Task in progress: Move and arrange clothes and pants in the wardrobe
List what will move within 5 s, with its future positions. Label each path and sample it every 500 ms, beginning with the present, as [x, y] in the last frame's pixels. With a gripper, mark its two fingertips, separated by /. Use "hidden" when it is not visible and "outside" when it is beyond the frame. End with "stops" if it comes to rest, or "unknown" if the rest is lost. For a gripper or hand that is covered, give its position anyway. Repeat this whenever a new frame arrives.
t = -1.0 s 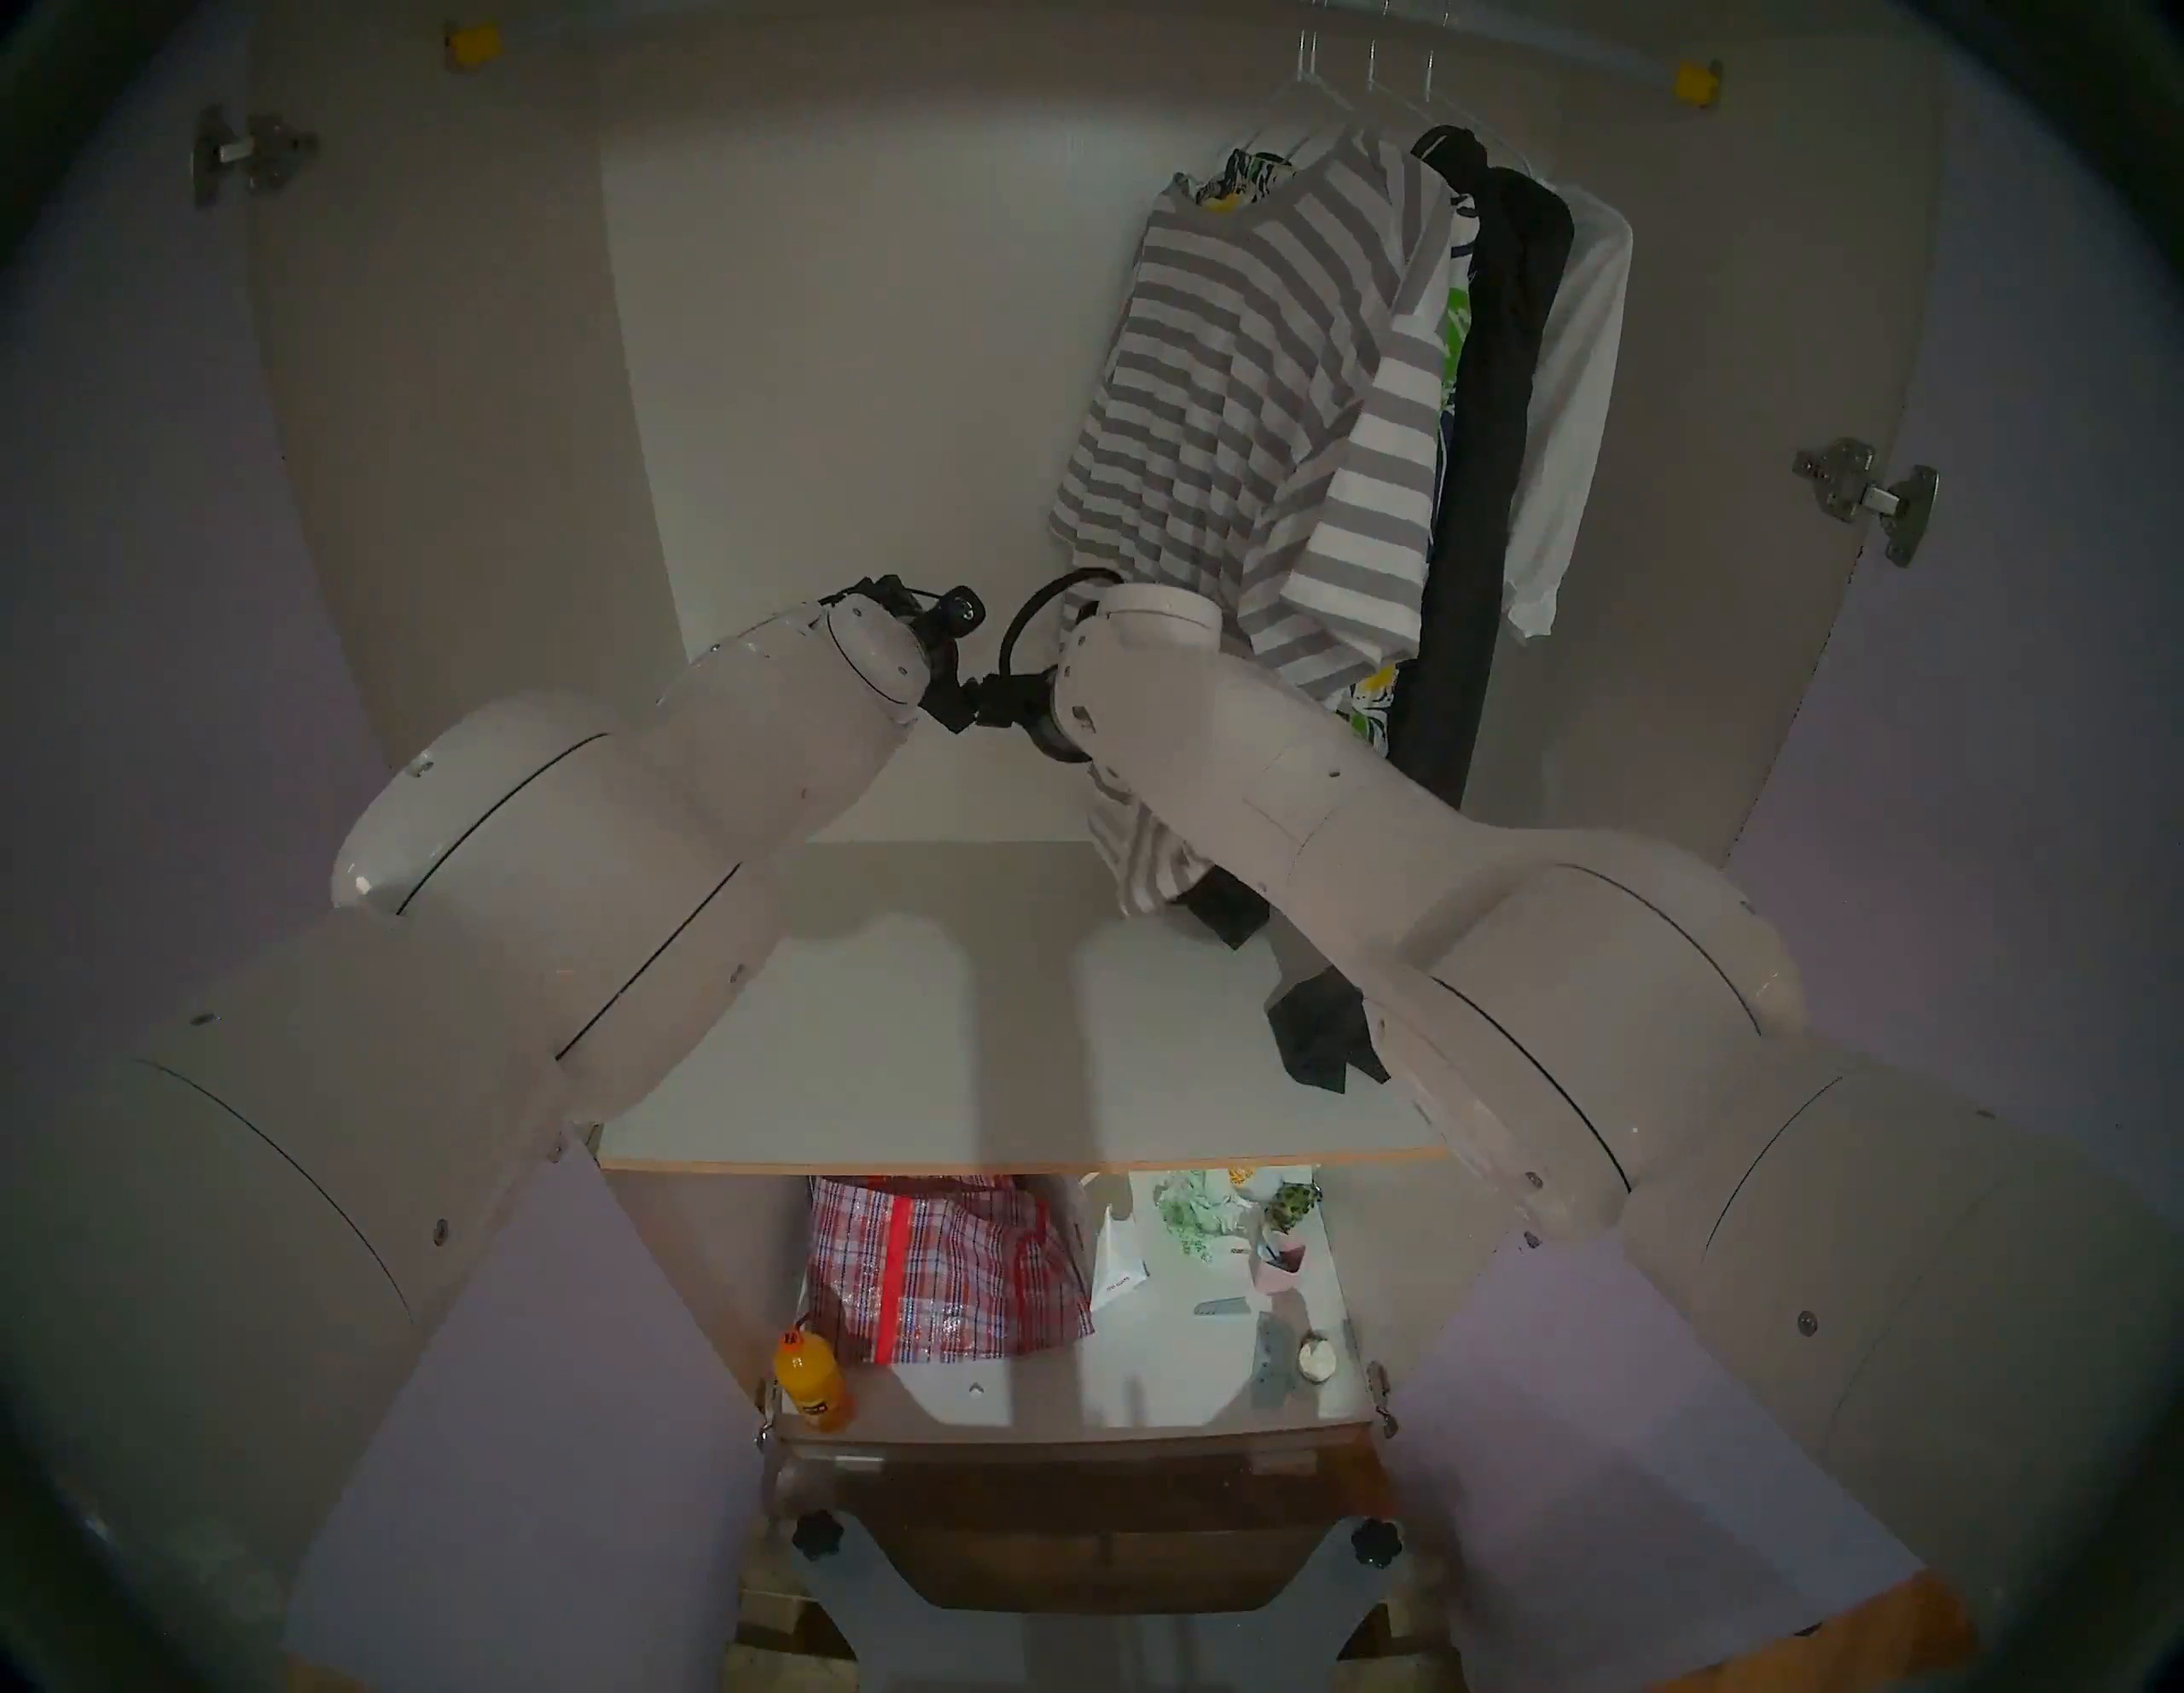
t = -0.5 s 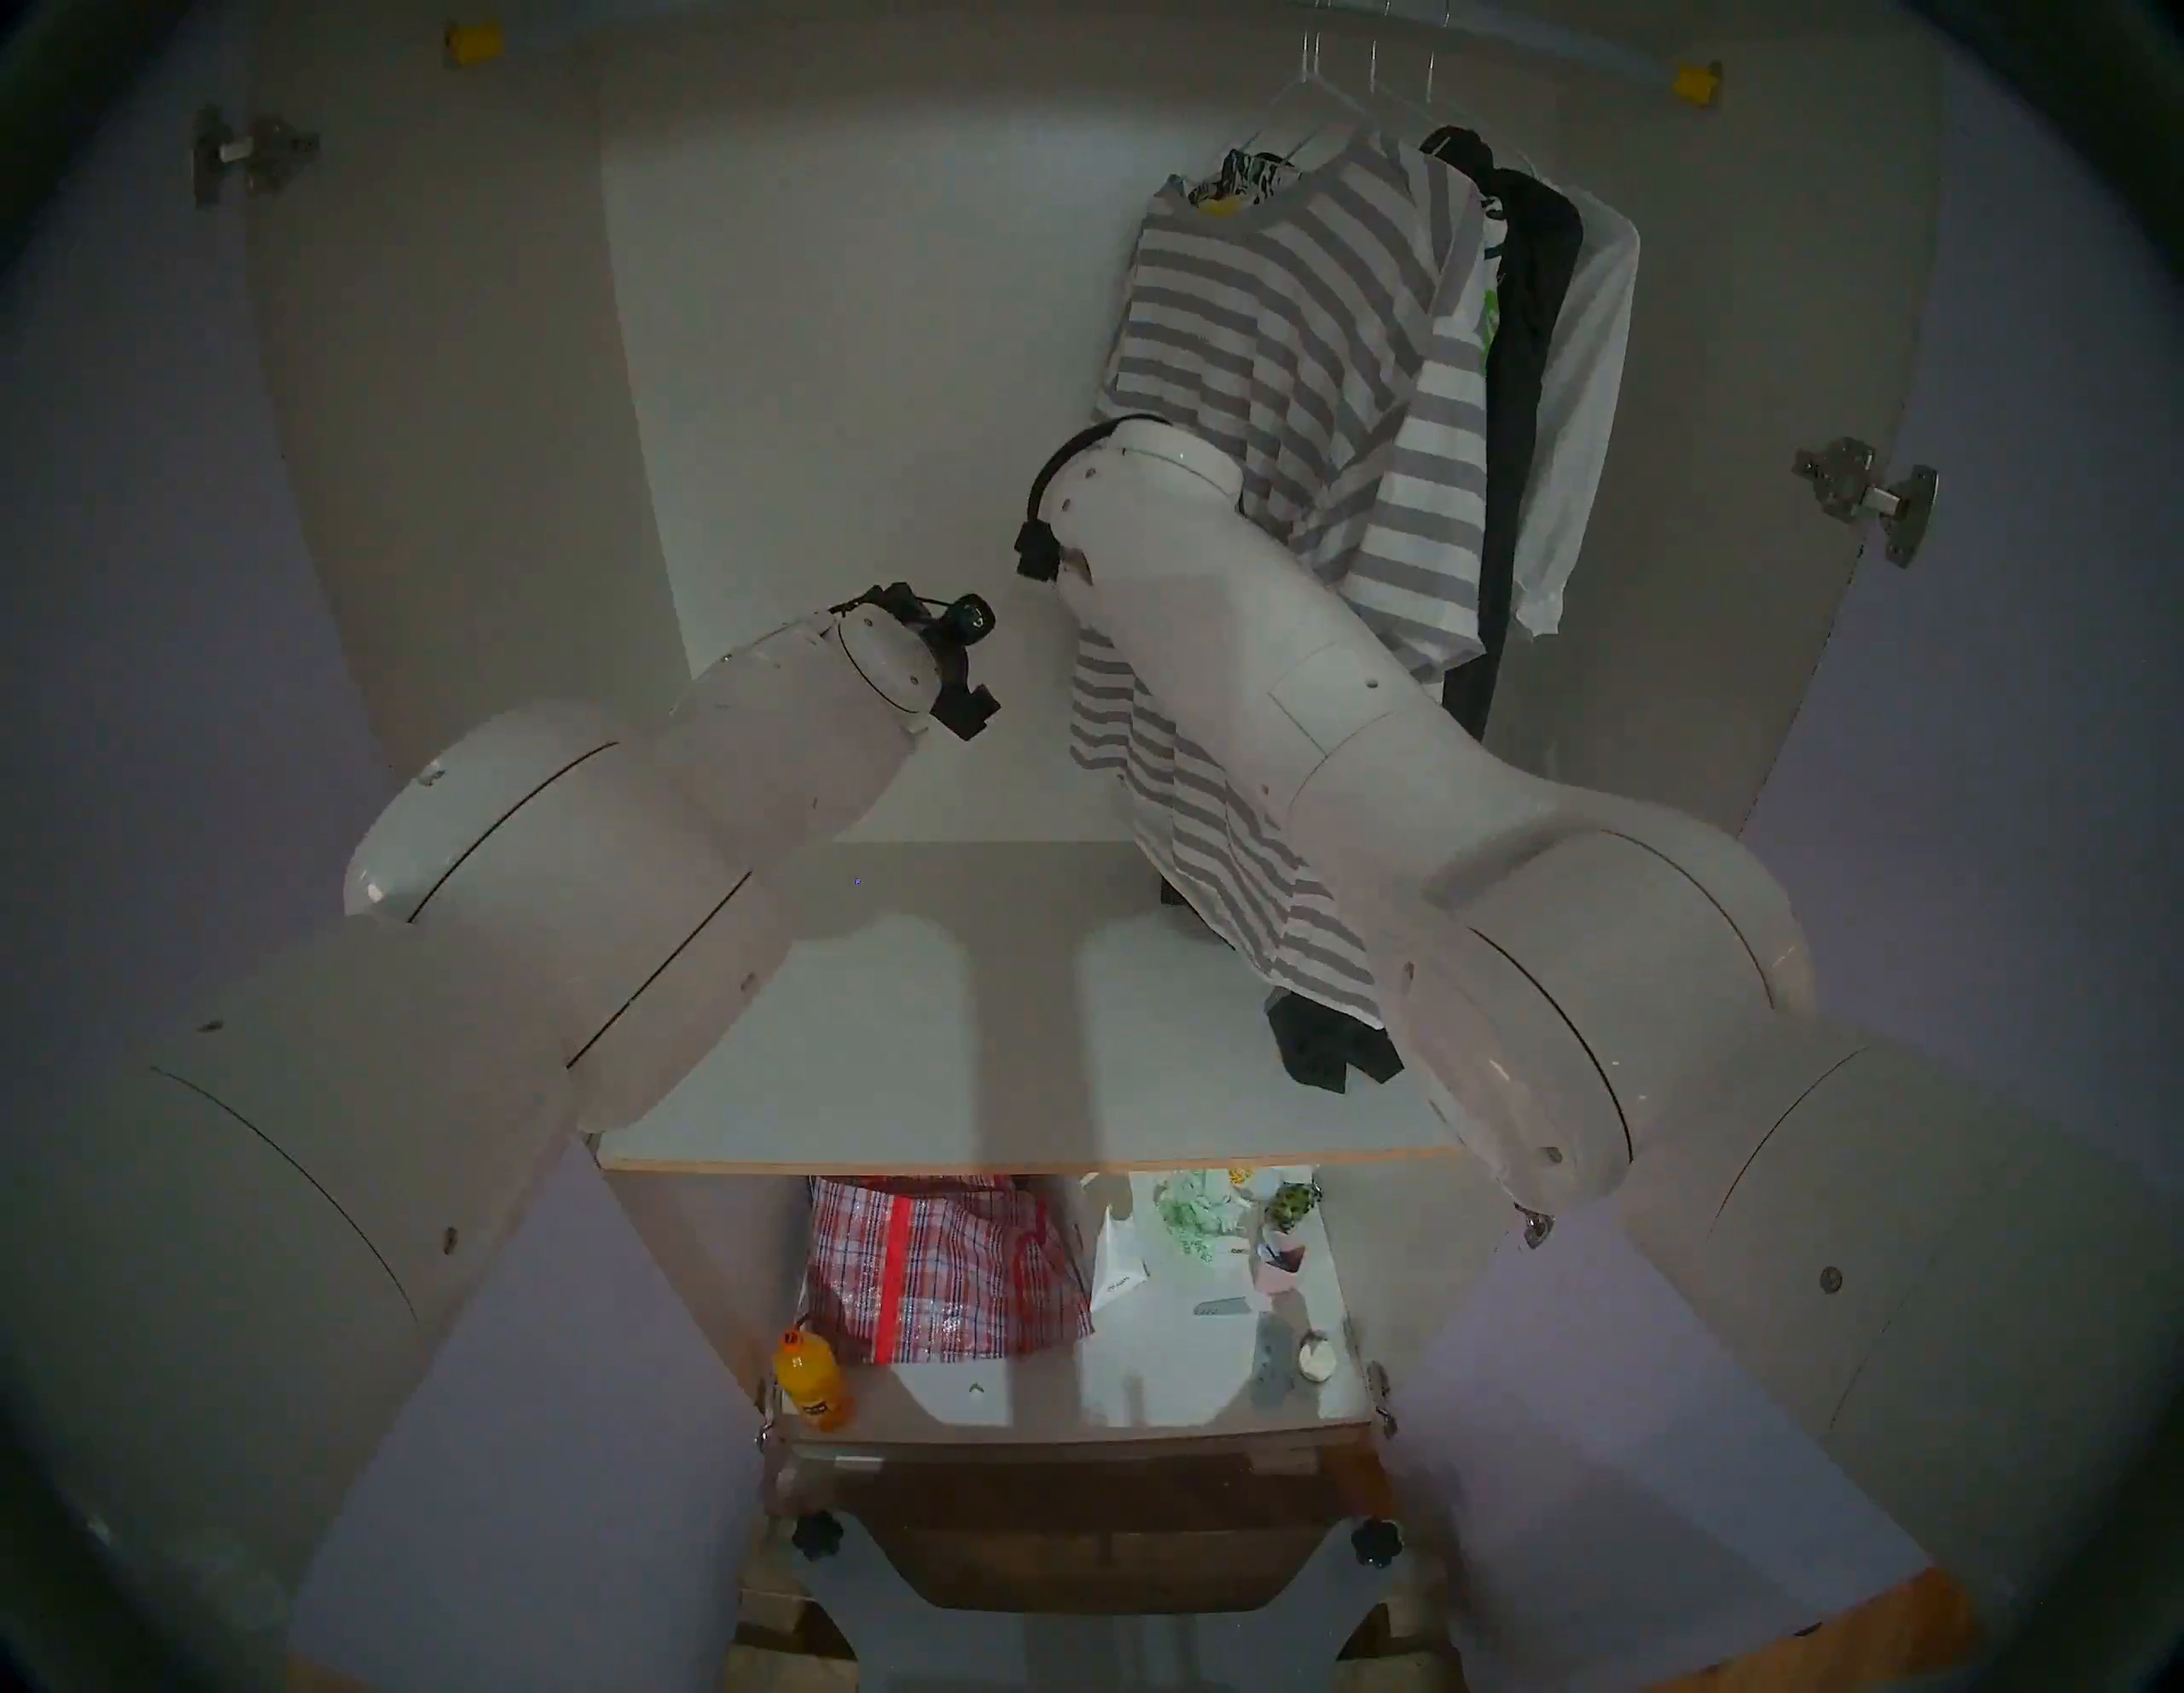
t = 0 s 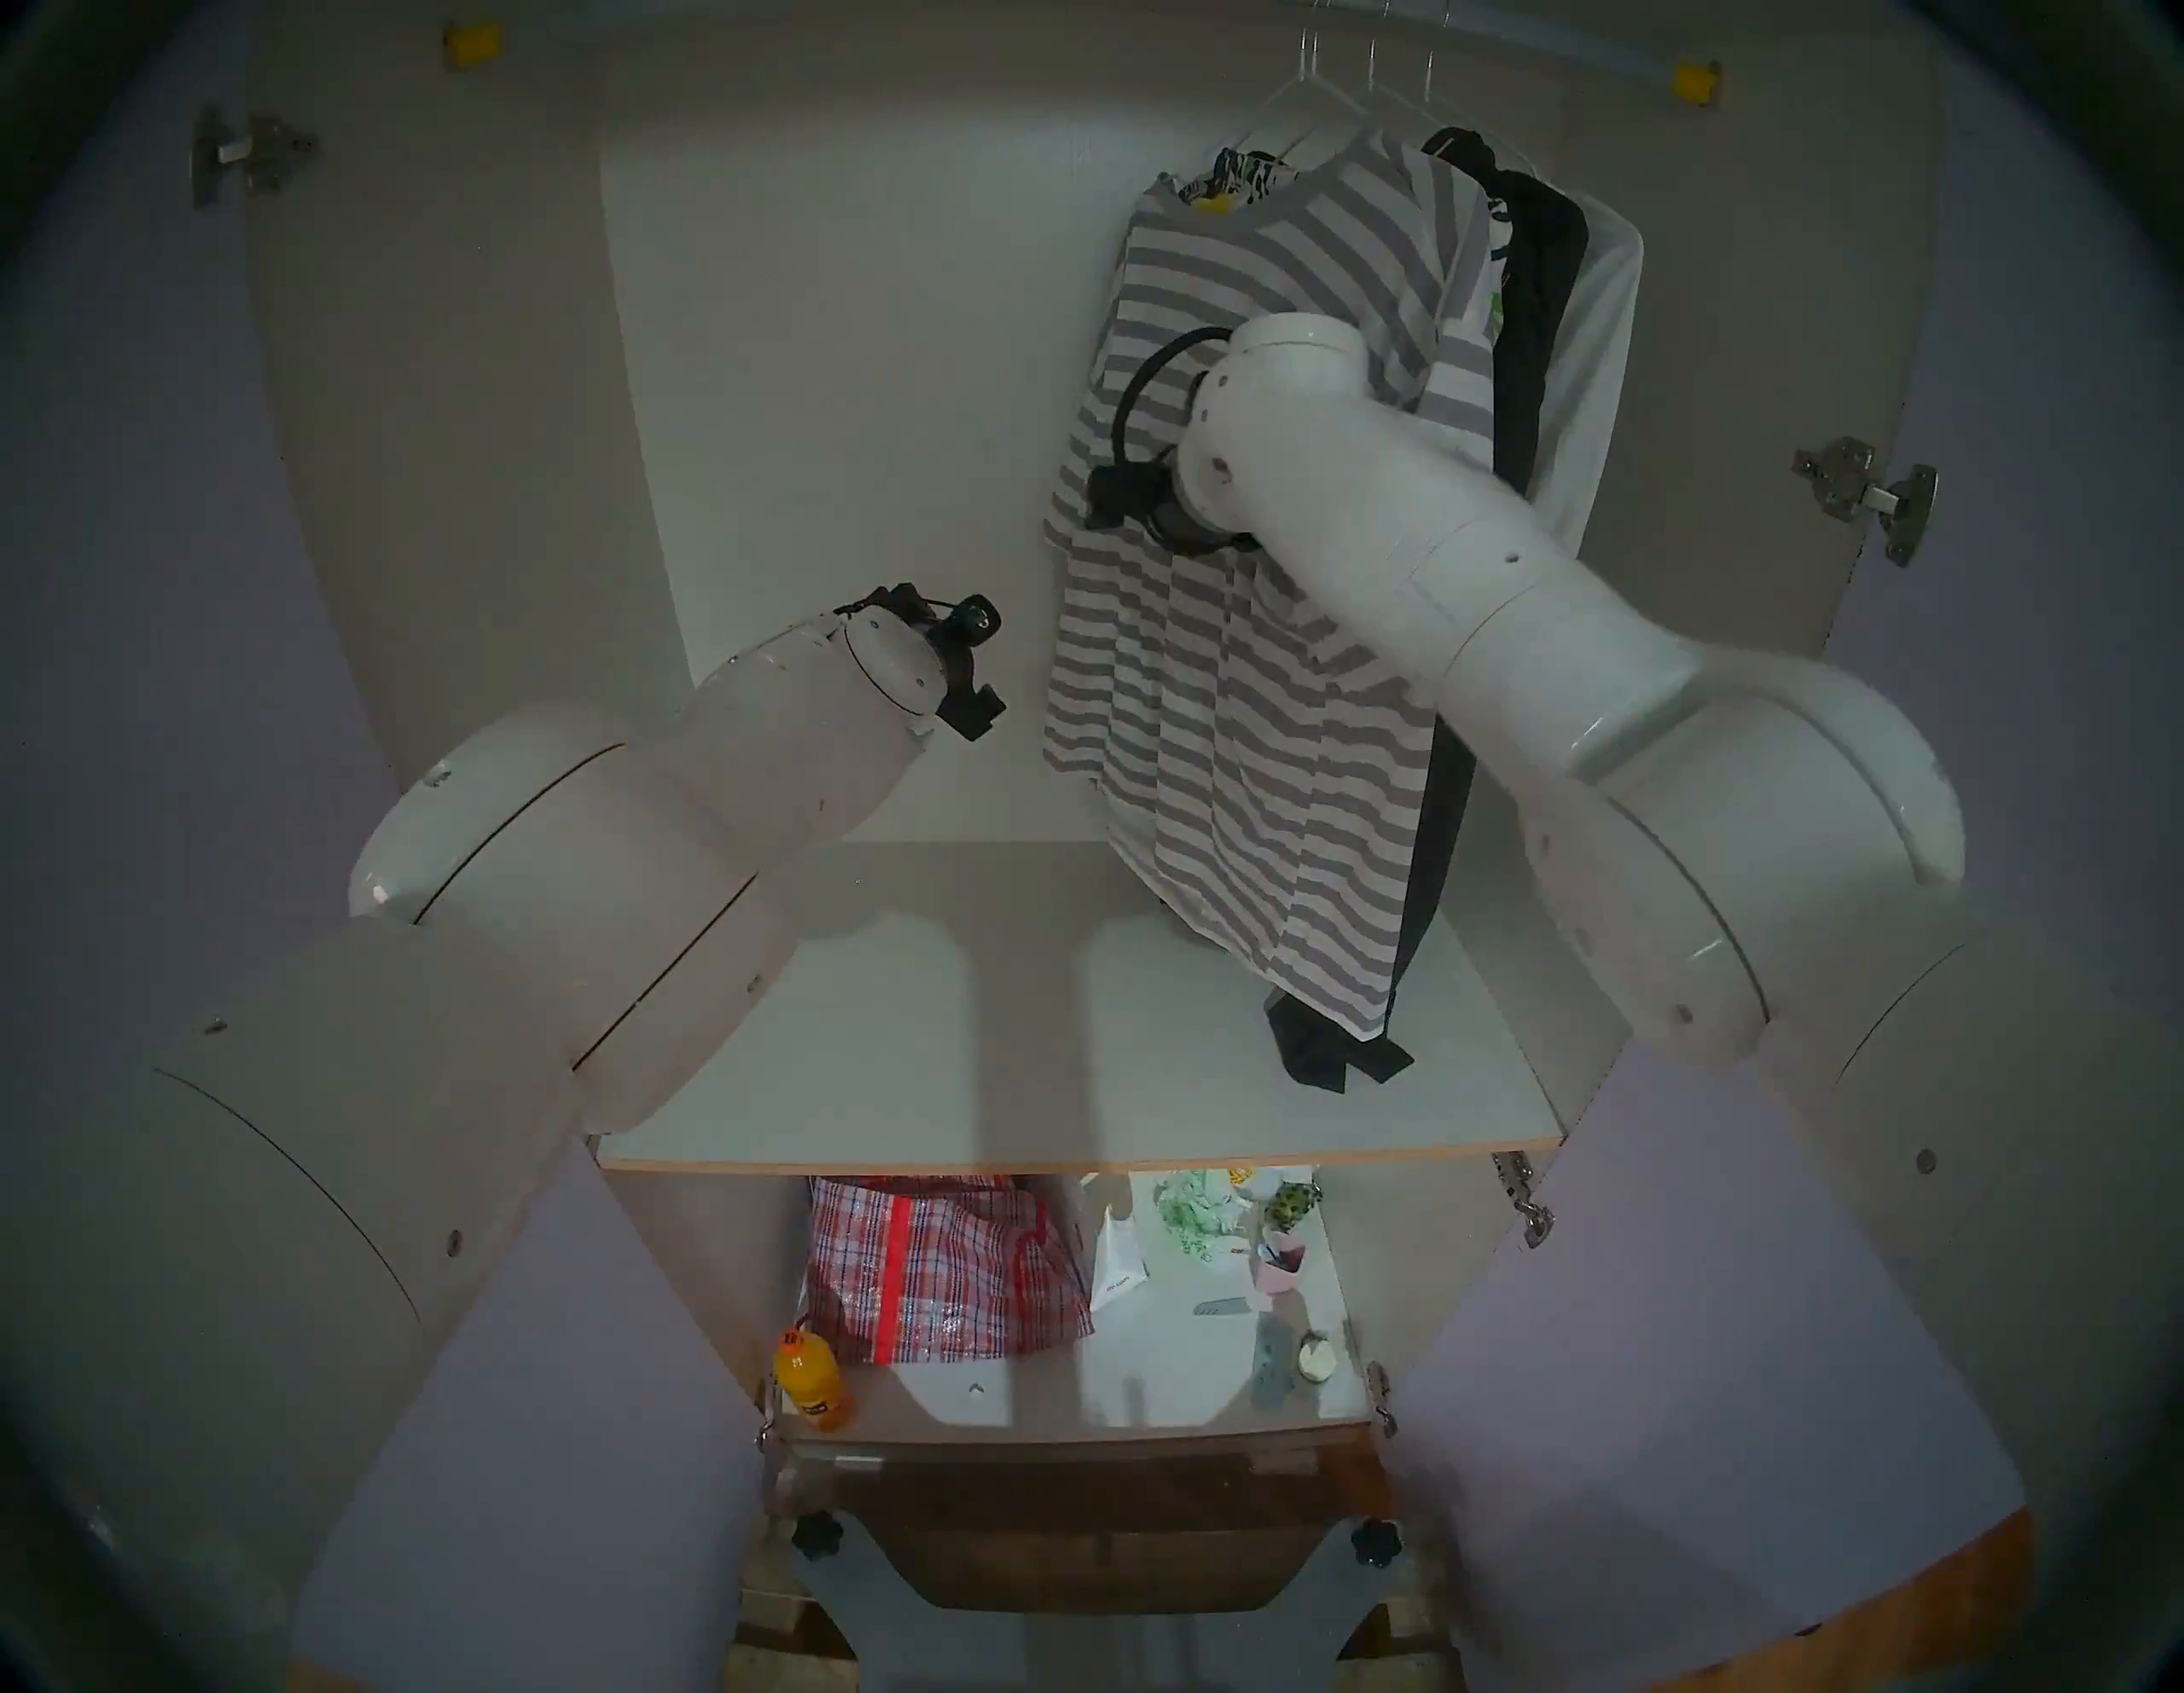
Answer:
gray and white striped shirt: [1273, 556] [1280, 560] [1280, 553] [1313, 549] [1393, 530] [1519, 534] [1546, 544] [1542, 544] [1524, 554] [1494, 574] [1475, 583]
black pants: [1396, 625] [1399, 625] [1398, 625] [1413, 628] [1450, 628] [1547, 631] [1581, 637] [1581, 638] [1573, 640] stops
white shirt: [1498, 471] [1501, 471] [1500, 472] [1518, 476] [1564, 483] [1658, 509] [1684, 521] [1686, 522] [1680, 524] stops
colorful patterned shirt: [1334, 498] [1338, 498] [1338, 498] [1364, 498] [1427, 498] [1547, 515] [1576, 524] [1575, 526] [1561, 530] [1539, 537] [1529, 541]
robot's right gripper: [1187, 538]/[1099, 521] [1192, 574]/[1108, 560] [1199, 520]/[1113, 508] [1312, 501]/[1226, 488] [1436, 520]/[1351, 504] [1607, 550]/[1522, 528] [1628, 549]/[1550, 526] [1632, 538]/[1550, 512] [1629, 538]/[1549, 505] [1400, 546]/[1317, 526] [1319, 625]/[1241, 633]

